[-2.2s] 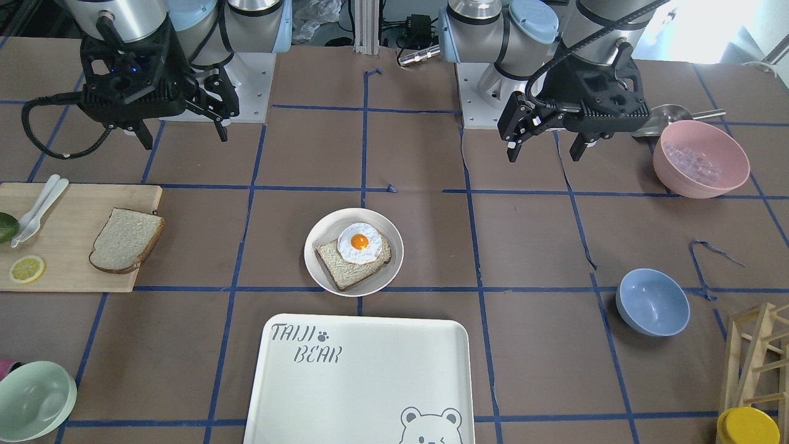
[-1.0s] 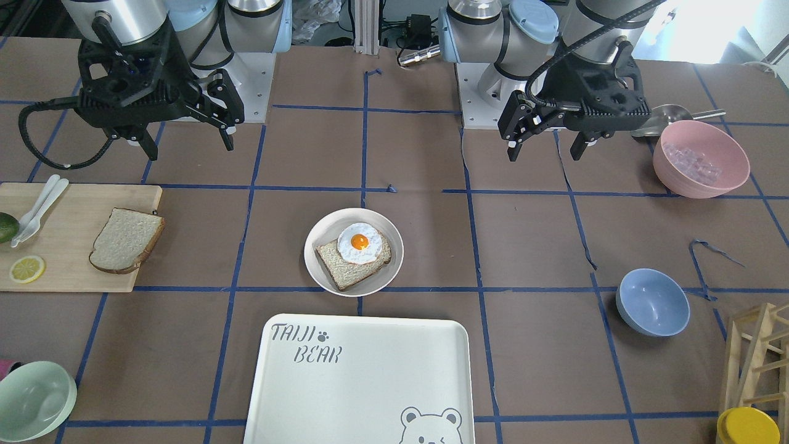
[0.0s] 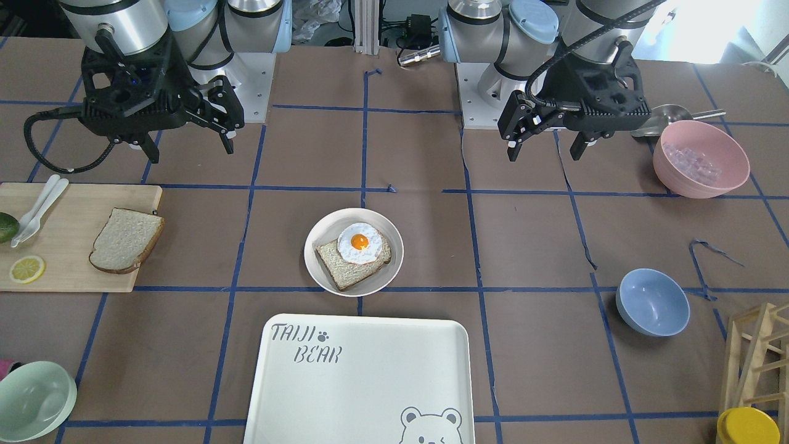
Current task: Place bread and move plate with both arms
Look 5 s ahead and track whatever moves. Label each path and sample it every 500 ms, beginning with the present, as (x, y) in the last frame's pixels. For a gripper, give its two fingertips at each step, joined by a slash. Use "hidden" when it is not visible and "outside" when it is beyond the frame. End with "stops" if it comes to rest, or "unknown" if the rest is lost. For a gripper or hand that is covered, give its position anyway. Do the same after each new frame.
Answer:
robot's right gripper: (229, 150)/(160, 158) (228, 150)/(160, 158) (228, 151)/(160, 159) (228, 152)/(160, 160) (221, 154)/(153, 161) (221, 155)/(154, 162) (221, 156)/(155, 163) (208, 187)/(146, 189) (192, 219)/(139, 213) (189, 226)/(140, 217) (178, 232)/(131, 222)

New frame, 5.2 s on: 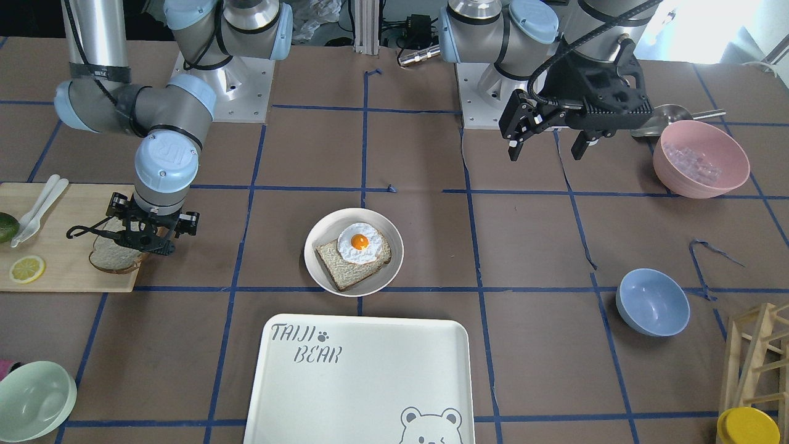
plain bread slice: (126, 241) (125, 241) (125, 241) (125, 241) (119, 241) (116, 242) (133, 251) (172, 270) (232, 272) (282, 266) (304, 256)
robot's right gripper: (175, 233)/(128, 222) (174, 235)/(128, 224) (164, 235)/(123, 225) (159, 235)/(121, 226) (148, 232)/(132, 228) (145, 231)/(140, 229) (144, 227)/(139, 226) (174, 234)/(170, 234) (262, 244)/(258, 244) (328, 220)/(325, 219) (358, 209)/(355, 209)

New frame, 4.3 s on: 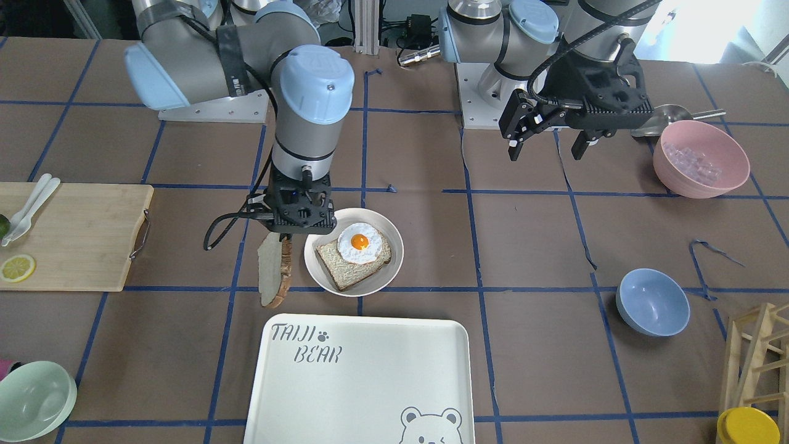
plain bread slice: (275, 269) (296, 259) (318, 250) (339, 240) (341, 241) (348, 239) stops
robot's left gripper: (575, 157)/(517, 158) (575, 157)/(517, 158) (575, 157)/(517, 158) (575, 157)/(517, 158) (575, 157)/(517, 158) (575, 157)/(517, 158) (575, 157)/(517, 158) (575, 157)/(517, 158) (574, 158)/(517, 160) (556, 171)/(501, 172) (498, 200)/(449, 200)
robot's right gripper: (315, 226)/(311, 226) (350, 211)/(347, 211) (363, 210)/(360, 209) (356, 213)/(354, 212) (358, 216)/(355, 216) (367, 214)/(361, 213) (380, 219)/(357, 211) (366, 236)/(319, 225) (299, 227)/(240, 226) (244, 203)/(176, 212) (223, 176)/(154, 187)

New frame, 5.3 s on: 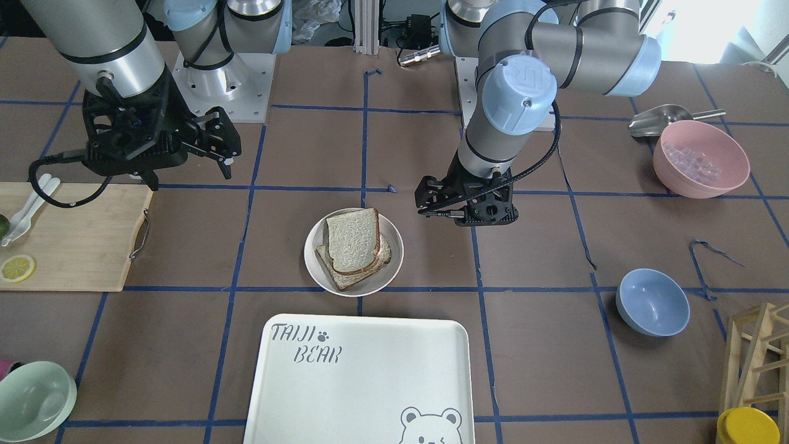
plain bread slice: (353, 241) (353, 241) (353, 241) (353, 241) (353, 241) (351, 248) (350, 274) (351, 320) (353, 358) (355, 365) (357, 372)
round white plate: (354, 252) (354, 252) (354, 252) (354, 252) (354, 252) (353, 259) (354, 287) (357, 332) (360, 370) (361, 376) (363, 383)
egg-topped bread slice: (354, 259) (354, 259) (354, 259) (354, 259) (354, 259) (353, 266) (354, 293) (357, 340) (359, 378) (361, 384) (362, 390)
robot's left gripper: (468, 217)/(422, 221) (438, 228)/(396, 234) (425, 234)/(388, 240) (414, 237)/(387, 241) (402, 240)/(399, 240) (403, 244)/(401, 244) (400, 264)/(398, 265) (411, 304)/(409, 304) (413, 353)/(411, 354) (417, 361)/(415, 362) (421, 362)/(415, 364)

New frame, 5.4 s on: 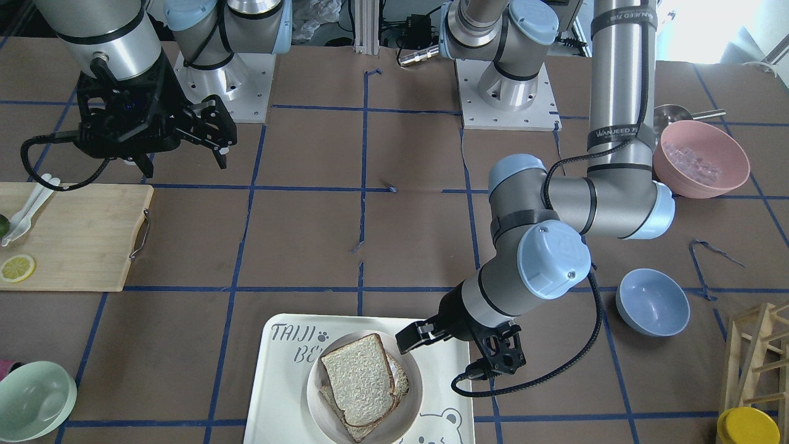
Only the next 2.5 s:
robot's left gripper: (441, 336)/(405, 347) (455, 243)/(410, 252) (489, 169)/(443, 174) (515, 154)/(467, 153) (525, 155)/(465, 154) (525, 157)/(465, 153)

